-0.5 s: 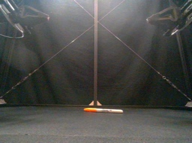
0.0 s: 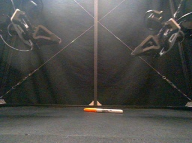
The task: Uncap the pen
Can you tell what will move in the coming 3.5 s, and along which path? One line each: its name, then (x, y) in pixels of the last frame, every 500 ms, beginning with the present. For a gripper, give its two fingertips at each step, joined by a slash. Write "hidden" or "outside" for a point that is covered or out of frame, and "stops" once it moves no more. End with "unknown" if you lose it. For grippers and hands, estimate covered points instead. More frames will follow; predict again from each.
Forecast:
marker pen with orange cap: (103, 111) (103, 111) (103, 111) (102, 107) (100, 99) (98, 93) (99, 88) (99, 84)
robot's left gripper: (56, 38)/(55, 38) (66, 58)/(64, 52) (68, 66)/(67, 60) (71, 72)/(69, 68) (75, 81)/(72, 79) (79, 86)/(78, 85) (80, 87)/(79, 86) (77, 80)/(76, 79)
robot's right gripper: (135, 50)/(135, 50) (115, 80)/(117, 85) (111, 102)/(112, 103) (111, 104)/(112, 104) (107, 89)/(108, 89) (107, 87)/(107, 88) (107, 87)/(107, 88) (113, 79)/(113, 81)

